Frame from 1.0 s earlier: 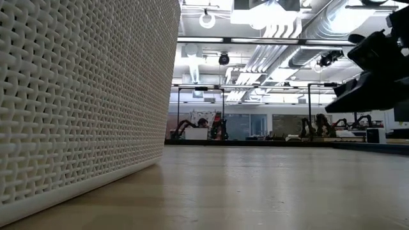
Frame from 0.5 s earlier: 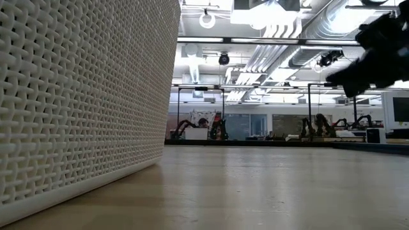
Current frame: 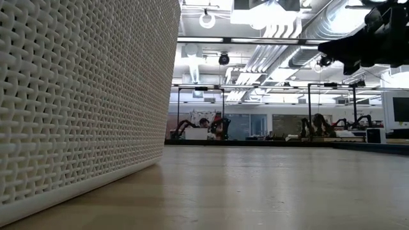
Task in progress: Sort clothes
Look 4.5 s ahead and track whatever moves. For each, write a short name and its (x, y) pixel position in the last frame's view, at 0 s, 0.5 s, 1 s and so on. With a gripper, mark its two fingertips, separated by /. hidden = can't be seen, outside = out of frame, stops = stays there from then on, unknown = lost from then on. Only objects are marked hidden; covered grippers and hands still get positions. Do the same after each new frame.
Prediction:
black robot gripper: (319, 49)/(318, 46) (318, 56)/(317, 54) (318, 61)/(317, 58) stops

